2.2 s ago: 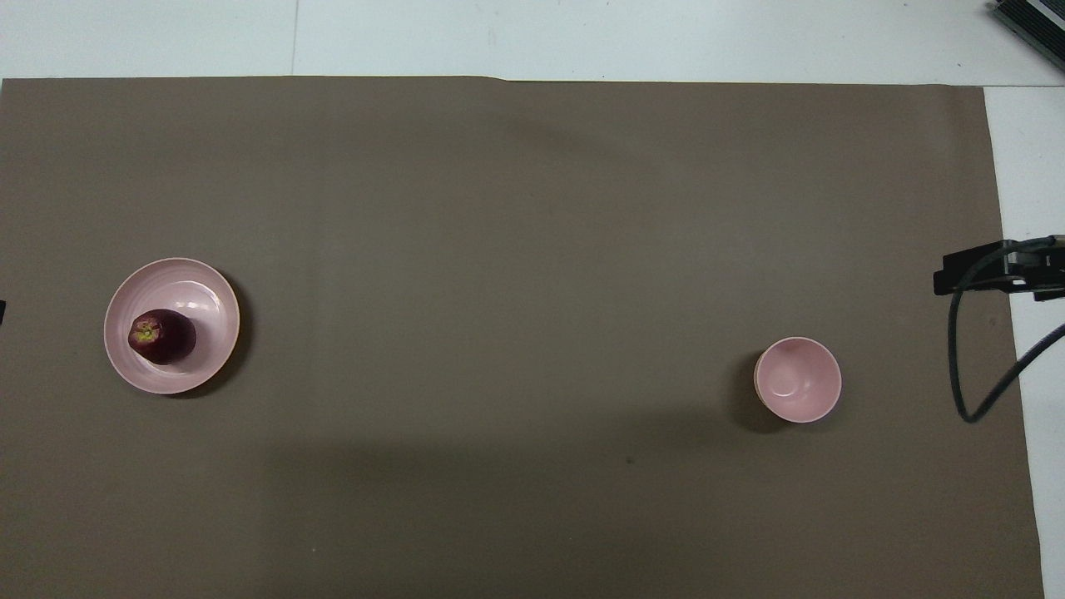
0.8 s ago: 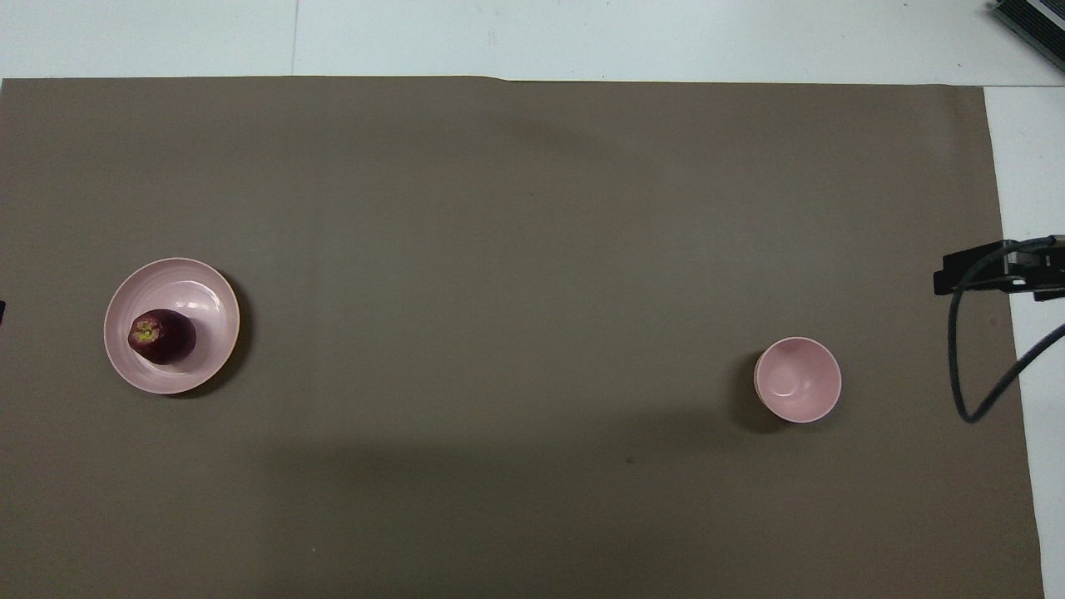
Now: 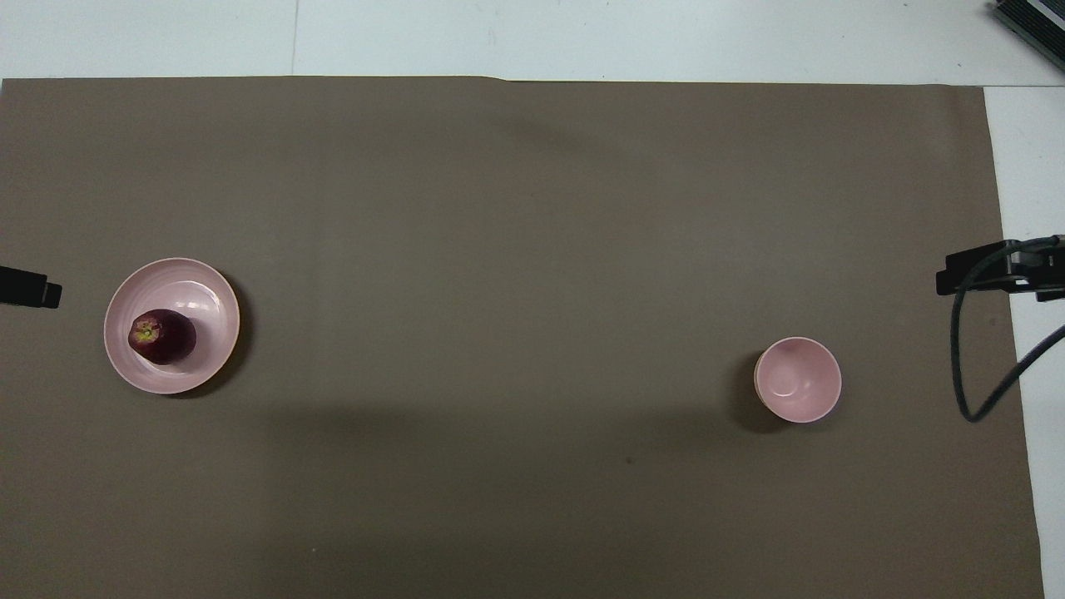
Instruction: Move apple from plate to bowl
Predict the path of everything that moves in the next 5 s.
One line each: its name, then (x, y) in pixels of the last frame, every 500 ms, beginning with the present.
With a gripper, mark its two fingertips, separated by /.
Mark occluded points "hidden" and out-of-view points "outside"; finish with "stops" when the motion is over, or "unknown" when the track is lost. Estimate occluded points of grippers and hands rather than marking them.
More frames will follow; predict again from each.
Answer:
dark red apple: (161, 336) (161, 336) (161, 336) (161, 336) (159, 328) (171, 315) (249, 304) (363, 299) (410, 292) (425, 292) (431, 297)
robot's left gripper: (85, 297)/outside (148, 308)/(73, 299) (158, 324)/(91, 316) (182, 335)/(121, 328) (171, 328)/(128, 324) (205, 301)/(164, 301) (316, 293)/(282, 295) (379, 294)/(346, 296) (434, 279)/(398, 286) (438, 280)/(402, 287) (453, 289)/(417, 295)
robot's right gripper: (1041, 290)/(949, 283) (1030, 312)/(939, 306) (1001, 326)/(910, 318) (925, 330)/(843, 309) (806, 326)/(736, 290) (690, 328)/(634, 276) (603, 321)/(561, 260) (516, 324)/(482, 260) (464, 329)/(441, 262) (463, 329)/(441, 261) (449, 330)/(429, 262)

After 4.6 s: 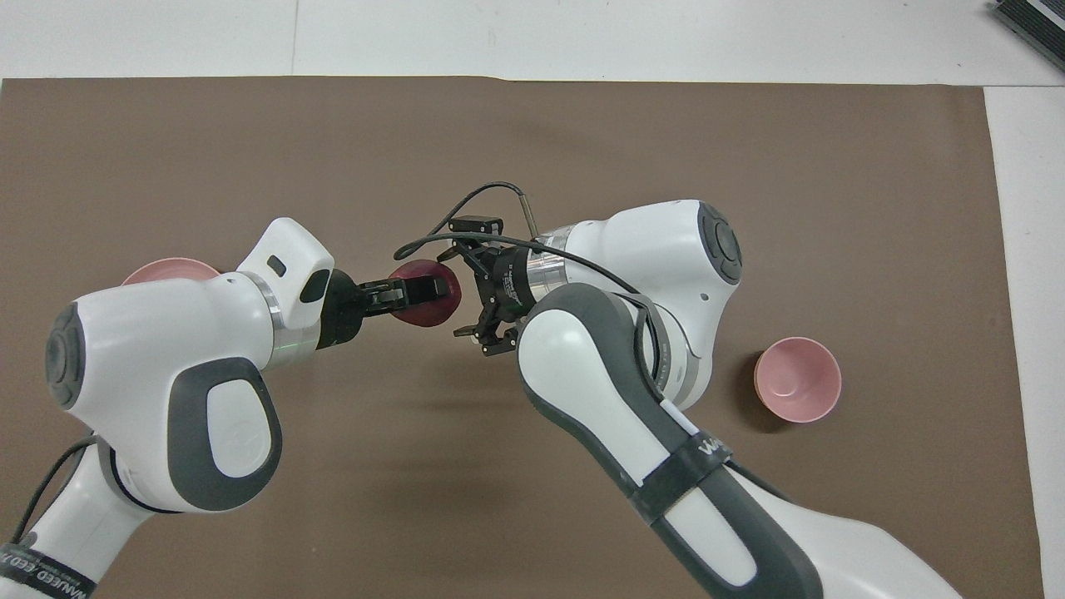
dark red apple: (426, 293) (433, 298) (433, 299) (487, 288) (546, 294) (628, 303) (781, 319) (792, 369) (790, 381) stops
robot's left gripper: (442, 283)/(406, 290) (451, 288)/(415, 294) (450, 289)/(413, 296) (411, 312)/(354, 316) (236, 271)/(158, 266) (73, 254)/outside (51, 252)/outside (40, 270)/outside stops
robot's right gripper: (459, 327)/(439, 259) (444, 329)/(426, 268) (442, 327)/(426, 272) (497, 314)/(475, 261) (589, 307)/(549, 271) (712, 288)/(658, 279) (822, 295)/(773, 301) (813, 366)/(768, 373) (828, 364)/(768, 373) (885, 313)/(816, 318) (969, 283)/(887, 279)

